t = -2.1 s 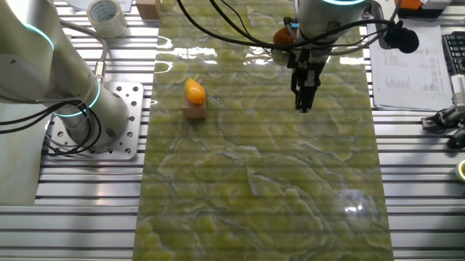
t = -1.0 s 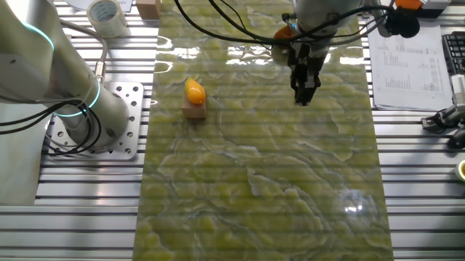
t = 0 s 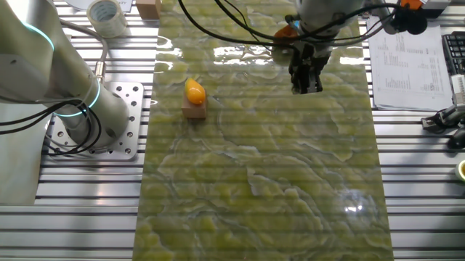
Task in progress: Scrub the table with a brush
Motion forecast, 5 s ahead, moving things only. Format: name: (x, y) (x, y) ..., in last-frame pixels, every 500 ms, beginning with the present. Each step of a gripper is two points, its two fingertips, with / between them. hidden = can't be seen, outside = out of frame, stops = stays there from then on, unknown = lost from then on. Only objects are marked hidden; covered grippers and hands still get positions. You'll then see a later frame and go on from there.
brown scrub brush with blue handle: (291, 30) (291, 30) (291, 30) (291, 30) (291, 30) (291, 30) (290, 31) (290, 33) (290, 34) (283, 36) (264, 38)
black robot gripper: (294, 91)/(301, 94) (297, 87)/(304, 90) (301, 84)/(308, 86) (304, 80)/(311, 82) (304, 74)/(310, 76) (304, 68)/(309, 70) (304, 63)/(308, 65) (302, 49)/(307, 52) (300, 39)/(306, 43) (301, 40)/(308, 44) (302, 37)/(311, 41)

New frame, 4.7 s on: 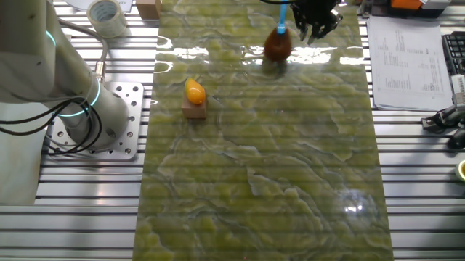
brown scrub brush with blue handle: (279, 37) (255, 39) (265, 41) (283, 42) (269, 40) (267, 40) (279, 41) (284, 39) (284, 36) (281, 33) (280, 28)
black robot gripper: (302, 41)/(309, 44) (302, 35)/(312, 39) (302, 24)/(312, 29) (302, 12)/(312, 17) (292, 11)/(306, 15) (284, 10)/(300, 12) (282, 8)/(295, 10) (279, 8)/(294, 10) (276, 4)/(291, 5) outside outside

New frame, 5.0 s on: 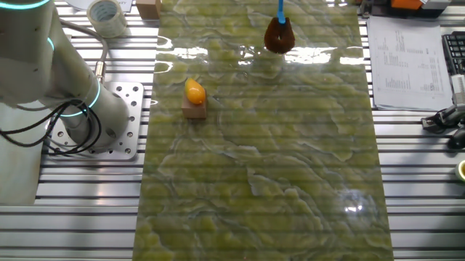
brown scrub brush with blue handle: (280, 28) (275, 22) (278, 14) (274, 11) (273, 9) (264, 8) (263, 11) (262, 14) (262, 18) (261, 24) (259, 30)

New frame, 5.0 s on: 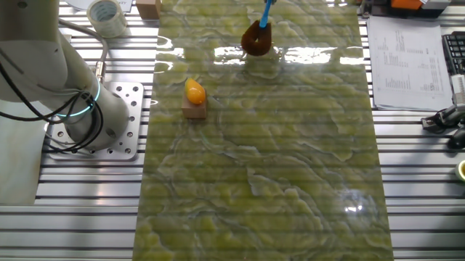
brown scrub brush with blue handle: (259, 30) (256, 35) (254, 36) (252, 36) (254, 38) (255, 40) (251, 39) (244, 33) (237, 25) (244, 29) (252, 34)
black robot gripper: (265, 3)/(272, 5) (263, 7)/(271, 10) (262, 9)/(270, 12) (260, 10)/(268, 13) (262, 12)/(270, 14) (263, 14)/(272, 16) (260, 13)/(269, 16) (256, 8)/(264, 12) (249, 0)/(257, 3) (255, 2)/(263, 6) (262, 7)/(270, 11)

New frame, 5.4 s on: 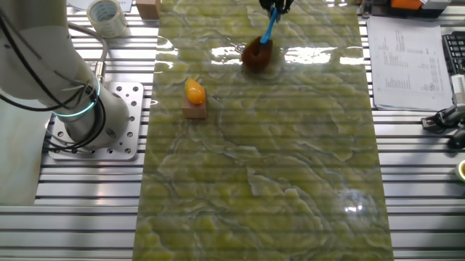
brown scrub brush with blue handle: (261, 44) (259, 46) (253, 46) (248, 42) (242, 35) (237, 27) (235, 22) (236, 23) (240, 28) (245, 31) (248, 34)
black robot gripper: (269, 17)/(278, 21) (266, 20)/(275, 24) (262, 20)/(270, 24) (258, 16)/(267, 20) (254, 9)/(263, 13) (250, 3)/(258, 6) (248, 0)/(255, 1) (249, 0)/(257, 2) (253, 1)/(261, 4) (257, 4)/(265, 7) (261, 6)/(269, 10)

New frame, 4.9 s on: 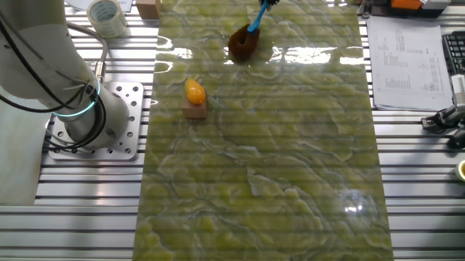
brown scrub brush with blue handle: (248, 34) (247, 32) (245, 29) (243, 27) (247, 32) (251, 33) (243, 22) (236, 14) (233, 15) (232, 17) (243, 24)

